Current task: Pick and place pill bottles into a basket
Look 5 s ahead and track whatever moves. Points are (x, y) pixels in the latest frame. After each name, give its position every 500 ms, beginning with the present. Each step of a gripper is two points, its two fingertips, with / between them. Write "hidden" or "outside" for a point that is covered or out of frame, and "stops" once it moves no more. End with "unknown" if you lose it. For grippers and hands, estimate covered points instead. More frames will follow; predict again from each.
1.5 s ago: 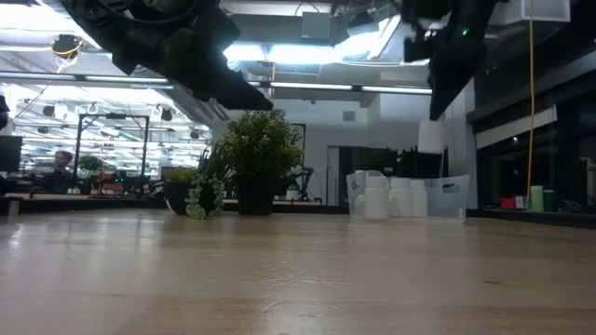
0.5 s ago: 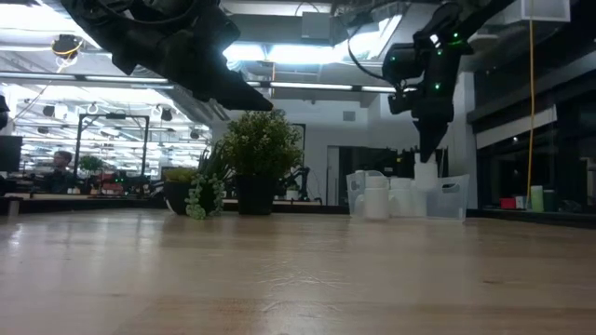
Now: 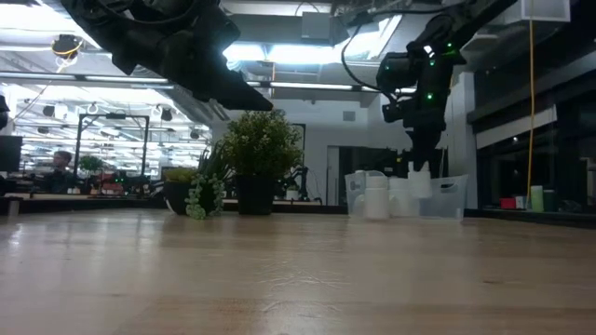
white pill bottle: (419, 181) (418, 186) (418, 192) (417, 198) stops
robot's left gripper: (270, 107)/(260, 99) (270, 107)/(260, 99) (270, 107)/(260, 99) (269, 108)/(260, 100) (268, 111)/(257, 104) (260, 109)/(238, 102) (192, 111)/(154, 93) (142, 66)/(97, 11) outside outside outside
robot's right gripper: (416, 169)/(418, 169) (414, 182)/(416, 181) (413, 183)/(416, 181) (411, 171)/(413, 170) (422, 112)/(422, 112) (426, 133)/(426, 134) (404, 109)/(404, 110) (396, 99)/(396, 99) (398, 89)/(398, 89) (400, 92)/(399, 92) (394, 71)/(394, 71)

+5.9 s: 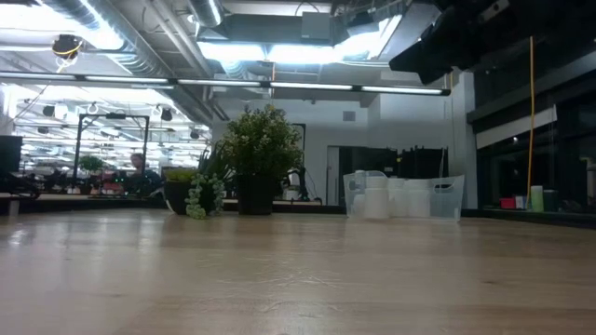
white pill bottle: hidden hidden hidden hidden hidden (102, 76) (167, 61) (232, 59) (267, 72) (272, 74) (283, 79)
robot's left gripper: outside outside outside outside outside (48, 179)/(20, 181) (180, 86)/(172, 79) (259, 94)/(254, 88) (274, 98)/(272, 94) (277, 100)/(275, 95) (296, 123)/(292, 121)
robot's right gripper: (392, 66)/(392, 66) (392, 65)/(392, 66) (392, 65)/(392, 66) (392, 65)/(392, 66) (393, 67)/(392, 67) (393, 67)/(392, 67) (392, 67)/(392, 67) (384, 77)/(384, 77) (380, 68)/(378, 68) (367, 49)/(365, 51) (329, 69)/(328, 75)

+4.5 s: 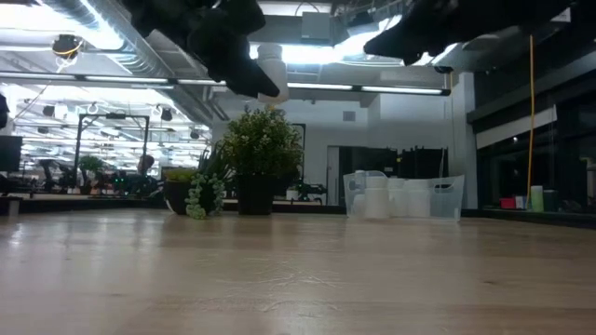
white pill bottle: (272, 74) (283, 79) (294, 83) (305, 87) (309, 91) (315, 95) (364, 83) (387, 103) (410, 123) (421, 143) (420, 157)
robot's left gripper: (277, 100)/(275, 95) (296, 123)/(292, 121) (304, 116)/(300, 114) (310, 110)/(306, 109) (313, 108)/(308, 107) (299, 95)/(293, 93) (280, 58)/(278, 57) (286, 65)/(286, 65) (305, 80)/(305, 80) (323, 118)/(323, 118) (323, 123)/(323, 123)
robot's right gripper: (367, 49)/(365, 51) (329, 69)/(328, 75) (307, 68)/(308, 76) (301, 72)/(301, 79) (300, 72)/(300, 75) (307, 79)/(307, 83) (355, 70)/(356, 72) (404, 107)/(410, 107) (414, 120)/(422, 119) (408, 134)/(417, 133) (407, 151)/(416, 150)

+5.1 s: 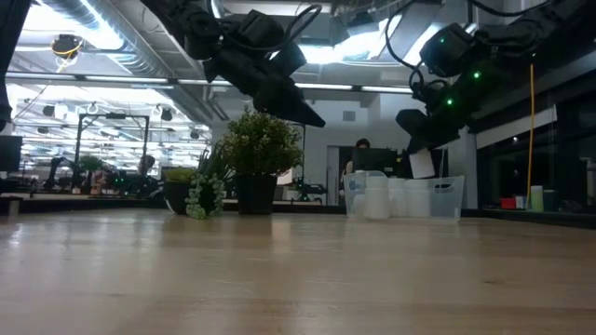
white pill bottle: (420, 159) (422, 168) (423, 170) (420, 181) (420, 188) (422, 192) (424, 196) stops
robot's left gripper: (322, 124)/(322, 124) (322, 122)/(322, 122) (323, 121)/(323, 121) (323, 121)/(323, 121) (323, 121)/(323, 121) (323, 121)/(323, 121) (323, 121)/(323, 121) (323, 121)/(323, 121) (323, 121)/(323, 121) (335, 95)/(335, 95) (337, 93)/(337, 93)
robot's right gripper: (408, 152)/(418, 151) (412, 162)/(422, 161) (412, 162)/(422, 161) (410, 167)/(420, 166) (409, 172)/(419, 171) (408, 174)/(421, 172) (409, 173)/(419, 172) (403, 145)/(409, 145) (413, 117)/(413, 117) (439, 115)/(438, 115) (468, 99)/(468, 99)

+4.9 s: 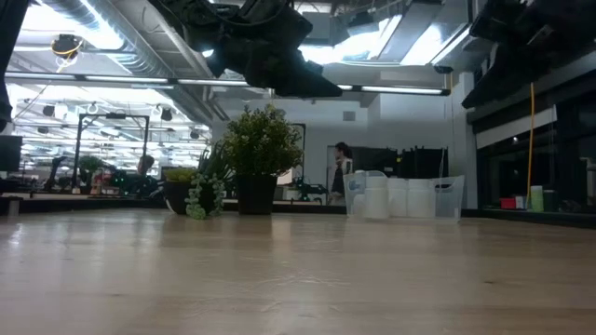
robot's left gripper: (338, 91)/(338, 91) (332, 103)/(332, 103) (332, 108)/(332, 108) stops
robot's right gripper: (466, 106)/(466, 106) (528, 112)/(528, 112) outside outside outside outside outside outside outside outside outside

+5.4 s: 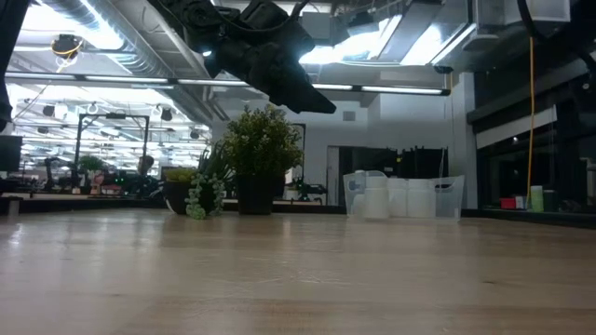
white pill bottle: hidden hidden hidden (522, 143) (469, 139) (416, 135) (410, 130) (405, 146) (405, 169) (407, 185) (407, 187)
robot's right gripper: outside outside outside (532, 132)/(536, 138) (449, 113)/(452, 117) (422, 127)/(423, 127) (415, 120)/(415, 120) (408, 137)/(409, 137) (409, 162)/(410, 161) (412, 180)/(411, 178) (410, 180)/(410, 179)

